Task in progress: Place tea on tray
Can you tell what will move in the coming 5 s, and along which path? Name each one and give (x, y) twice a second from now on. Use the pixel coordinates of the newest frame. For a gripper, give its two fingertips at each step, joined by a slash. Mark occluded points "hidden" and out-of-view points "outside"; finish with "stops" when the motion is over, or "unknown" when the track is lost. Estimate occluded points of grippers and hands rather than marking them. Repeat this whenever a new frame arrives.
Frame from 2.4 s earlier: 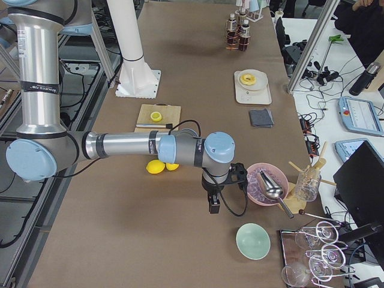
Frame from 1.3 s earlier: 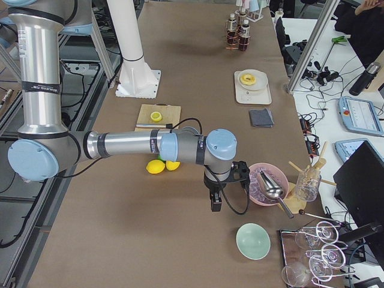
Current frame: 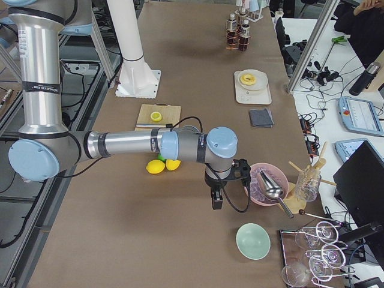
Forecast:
robot's left gripper: outside outside outside/(215, 3) (221, 5)/(219, 9) (225, 9)/(225, 13) (229, 13)/(228, 18) (230, 15)/(229, 20) (232, 16)/(231, 21) stops

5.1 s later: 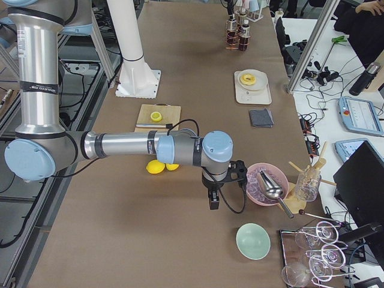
dark tea bottle with white cap: (232, 29) (232, 29) (233, 24) (236, 15) (236, 12) (230, 19) (220, 34) (210, 52) (199, 69) (197, 72) (196, 74)
robot's left gripper: (233, 17)/(232, 21) (233, 17)/(233, 19) (236, 13)/(235, 15) outside/(241, 0) outside (230, 4)/(230, 6) (224, 20)/(224, 22) (211, 41)/(211, 44) (201, 56)/(201, 59) (199, 59)/(199, 63) (198, 61)/(198, 64)

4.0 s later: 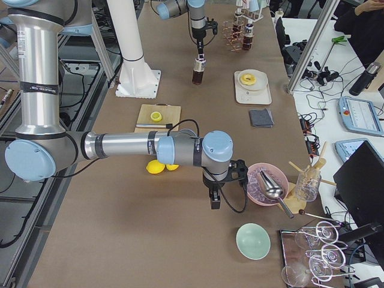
robot's left gripper: (201, 56)/(201, 59) (199, 60)/(199, 63) (198, 61)/(198, 64) (199, 55)/(199, 63) (207, 42)/(206, 50) (218, 25)/(216, 33) (219, 17)/(218, 25) (221, 6)/(219, 15) outside outside outside
robot's right gripper: (212, 183)/(214, 205) (211, 183)/(214, 205) (211, 183)/(214, 205) (211, 183)/(214, 205) (213, 181)/(216, 203) (216, 179)/(219, 200) (217, 174)/(221, 196) (221, 162)/(224, 182) (225, 127)/(228, 144) (225, 90)/(228, 103) (217, 70)/(218, 81)

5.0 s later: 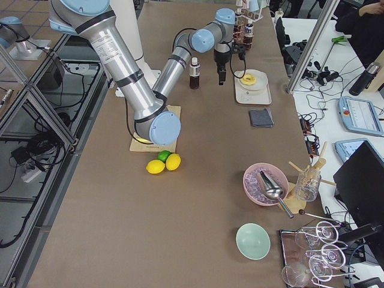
dark tea bottle with white cap: (194, 74) (194, 74) (194, 74) (194, 74) (194, 74) (194, 74) (194, 74) (195, 74) (196, 73) (202, 73) (213, 73)
robot's right gripper: (218, 71)/(219, 82) (207, 56)/(207, 67) (200, 53)/(199, 63) (198, 55)/(198, 64) (198, 55)/(198, 64) (197, 56)/(196, 64) (196, 58)/(195, 65) (197, 60)/(197, 64) (197, 60)/(197, 63) (202, 57)/(202, 60) (212, 55)/(212, 59)

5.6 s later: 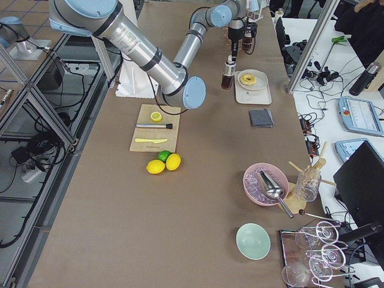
dark tea bottle with white cap: (228, 73) (246, 80) (250, 83) (253, 84) stops
robot's right gripper: (234, 58)/(234, 62) (252, 66)/(252, 69) (258, 69)/(258, 72) (262, 71)/(262, 74) (262, 72)/(262, 75) (262, 68)/(262, 76) (257, 56)/(258, 66) (238, 56)/(237, 66) (226, 85)/(228, 94) (225, 121)/(230, 135) (214, 160)/(220, 181)

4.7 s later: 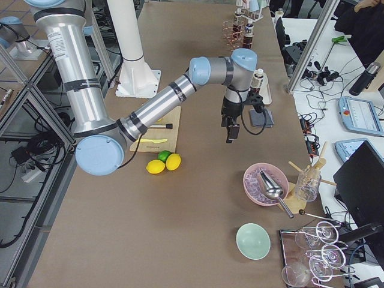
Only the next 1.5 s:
robot's right gripper: (221, 136)/(227, 152) (209, 173)/(214, 196) (210, 204)/(214, 228) (217, 209)/(220, 233)

